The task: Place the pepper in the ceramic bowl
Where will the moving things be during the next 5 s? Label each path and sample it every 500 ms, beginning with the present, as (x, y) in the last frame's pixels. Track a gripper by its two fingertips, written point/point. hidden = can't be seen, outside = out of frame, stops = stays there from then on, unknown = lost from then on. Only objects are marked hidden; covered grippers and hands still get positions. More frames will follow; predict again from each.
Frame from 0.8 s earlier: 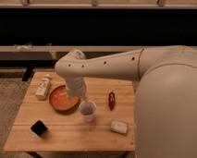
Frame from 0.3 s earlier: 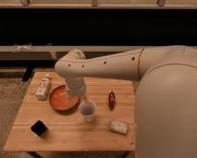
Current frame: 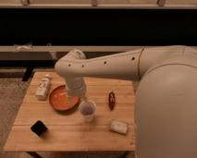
robot's right gripper: (69, 104)/(89, 102) (69, 104)/(89, 102) (69, 104)/(89, 102) (69, 104)/(89, 102) (74, 101)/(92, 99) (88, 90)/(105, 90) (97, 93)/(113, 93) (101, 99)/(117, 99) (103, 97)/(118, 98) (106, 99)/(117, 100) (112, 100)/(114, 100)

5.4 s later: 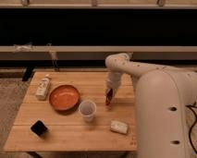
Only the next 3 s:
dark red pepper: (109, 97) (95, 91) (81, 92) (70, 94) (68, 94) (68, 95) (68, 97)
robot's right gripper: (110, 95)/(111, 95) (96, 89)/(97, 89) (80, 88)/(81, 88) (67, 93)/(72, 91) (59, 95)/(74, 89) (57, 96)/(73, 89) (58, 93)/(75, 86)

